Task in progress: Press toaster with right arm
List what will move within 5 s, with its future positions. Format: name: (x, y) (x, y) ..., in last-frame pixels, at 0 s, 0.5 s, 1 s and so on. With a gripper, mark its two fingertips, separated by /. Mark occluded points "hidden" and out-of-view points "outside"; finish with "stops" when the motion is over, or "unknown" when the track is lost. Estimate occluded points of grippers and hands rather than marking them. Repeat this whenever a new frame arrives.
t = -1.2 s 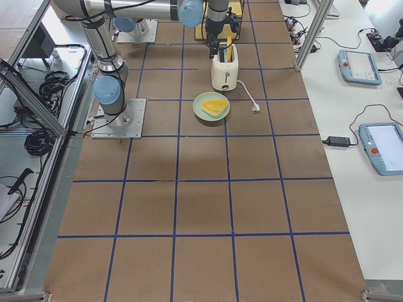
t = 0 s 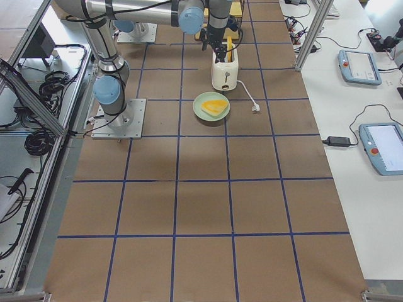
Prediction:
toaster lever: (227, 74) (227, 74) (227, 74) (227, 74) (226, 77) (226, 80) (226, 82) (226, 83) (226, 81) (227, 75) (227, 74)
robot gripper: (216, 62)/(218, 62) (219, 65)/(221, 65) (221, 68)/(223, 68) (224, 71)/(226, 71) (225, 75)/(227, 75) (225, 79)/(227, 79) (226, 82)/(227, 82) (226, 83)/(228, 83) (227, 79)/(229, 79) (230, 66)/(232, 66) (221, 59)/(223, 59)

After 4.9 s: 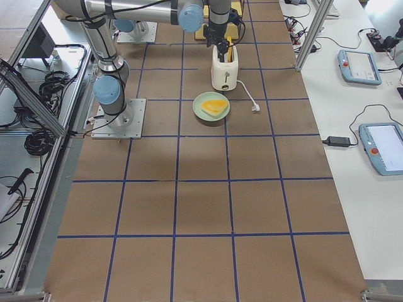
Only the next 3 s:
robot gripper: (221, 59)/(223, 59) (219, 57)/(221, 57) (217, 55)/(219, 55) (216, 56)/(218, 56) (215, 56)/(217, 56) stops

